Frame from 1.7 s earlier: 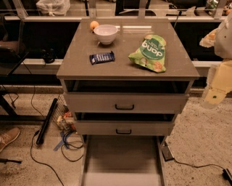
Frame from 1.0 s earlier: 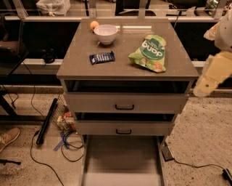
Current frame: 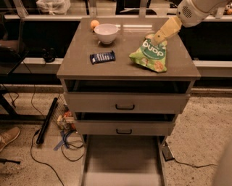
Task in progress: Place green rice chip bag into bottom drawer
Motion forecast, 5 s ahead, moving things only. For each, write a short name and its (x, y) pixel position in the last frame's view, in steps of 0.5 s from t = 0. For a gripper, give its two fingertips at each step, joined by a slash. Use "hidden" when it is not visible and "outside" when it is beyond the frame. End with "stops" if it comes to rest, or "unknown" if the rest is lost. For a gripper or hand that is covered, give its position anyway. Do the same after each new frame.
green rice chip bag: (150, 54) (150, 54) (150, 54) (150, 54) (150, 54) (150, 54) (152, 55) (153, 56) (159, 51) (167, 43) (163, 49)
robot gripper: (153, 43)/(177, 18) (149, 41)/(177, 23) (140, 40)/(177, 30) (130, 40)/(175, 37) (125, 44)/(169, 45) (125, 50)/(164, 55) (132, 54)/(163, 60) (138, 55)/(163, 61) (147, 50)/(168, 56) (157, 44)/(175, 50) (156, 53)/(170, 54)

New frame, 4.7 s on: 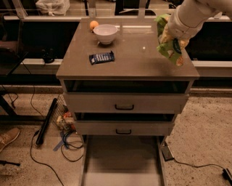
green rice chip bag: (170, 40) (160, 54) (151, 68) (142, 85) (134, 107) (127, 130) (120, 147) (121, 153) (118, 156) (117, 159) (117, 162)
robot gripper: (161, 42)/(177, 47) (154, 59)/(167, 58) (146, 76)/(156, 68) (139, 94)/(147, 83) (130, 115)/(139, 106) (122, 135)/(132, 128) (116, 151)/(126, 146) (117, 157)/(127, 151) (113, 160)/(123, 154) (113, 162)/(122, 156) (113, 164)/(121, 159)

